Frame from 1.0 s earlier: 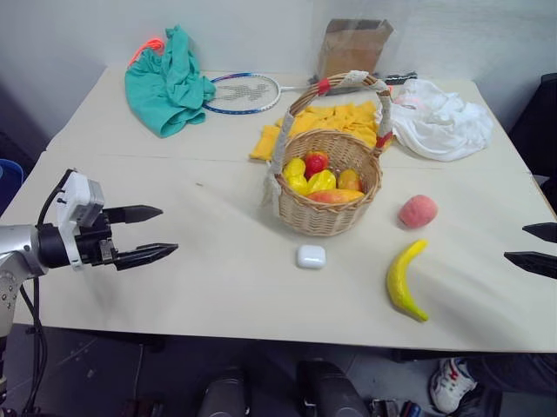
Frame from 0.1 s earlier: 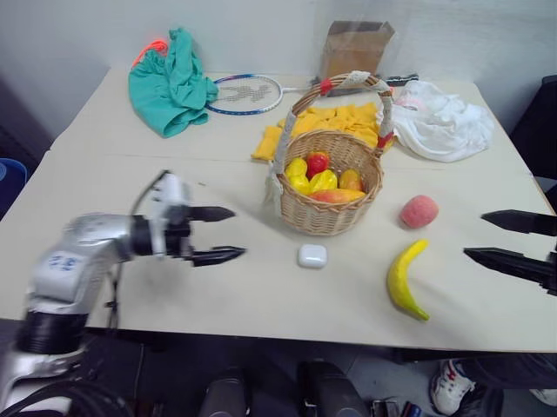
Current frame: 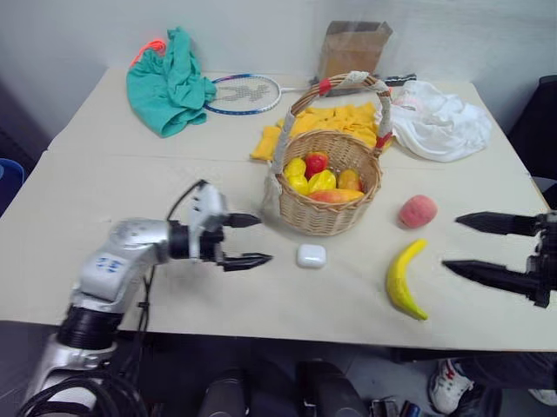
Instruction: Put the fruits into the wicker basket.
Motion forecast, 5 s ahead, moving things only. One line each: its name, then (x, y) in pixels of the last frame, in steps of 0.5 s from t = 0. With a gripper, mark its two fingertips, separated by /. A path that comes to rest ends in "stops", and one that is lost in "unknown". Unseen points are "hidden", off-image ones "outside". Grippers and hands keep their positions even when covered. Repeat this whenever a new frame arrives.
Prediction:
white earbud case: (312, 256) (312, 256) (314, 264) (230, 239) (135, 248) (129, 248) stops
yellow banana: (403, 281) (403, 281) (403, 281) (403, 281) (403, 281) (403, 281) (403, 281) (393, 272) (347, 205) (318, 153) (321, 147)
left gripper: (262, 221)/(272, 257) (308, 237)/(310, 275) (315, 252)/(316, 277) (227, 234)/(239, 250) (132, 247)/(152, 252) (172, 187)/(189, 229) (259, 218)/(250, 275) (260, 216)/(250, 270) (249, 193)/(247, 246) (241, 177)/(244, 230) (241, 175)/(246, 228)
right gripper: (454, 220)/(441, 262) (407, 232)/(395, 281) (410, 233)/(394, 280) (381, 223)/(371, 269) (358, 211)/(353, 255) (430, 218)/(407, 245) (414, 267)/(386, 281) (393, 265)/(368, 276) (354, 215)/(338, 227) (325, 157)/(310, 171) (346, 154)/(330, 167)

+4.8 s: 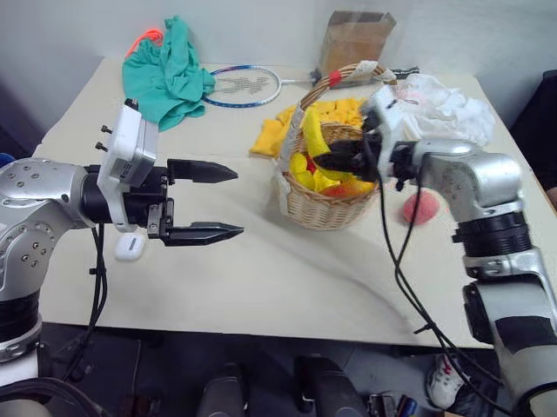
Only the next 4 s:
yellow banana: (319, 147) (322, 148) (326, 149) (326, 149) (326, 149) (326, 149) (326, 149) (407, 159) (488, 168)
pink peach: (418, 211) (415, 208) (413, 204) (389, 173) (356, 146) (317, 167) (317, 167) (390, 167) (462, 168)
wicker fruit basket: (326, 172) (326, 172) (326, 172) (326, 172) (326, 172) (326, 172) (326, 172) (402, 183) (477, 194)
left gripper: (238, 175)/(244, 229) (246, 173)/(251, 227) (253, 171)/(258, 225) (252, 165)/(258, 219) (245, 160)/(253, 214) (232, 152)/(245, 205) (237, 143)/(250, 197) (255, 142)/(263, 196) (272, 141)/(277, 194)
right gripper: (325, 145)/(312, 159) (379, 167)/(357, 180) (433, 189)/(402, 202) (393, 167)/(368, 179) (372, 134)/(347, 149) (405, 115)/(373, 130) (359, 121)/(339, 129) (445, 148)/(430, 151) (531, 175)/(521, 174)

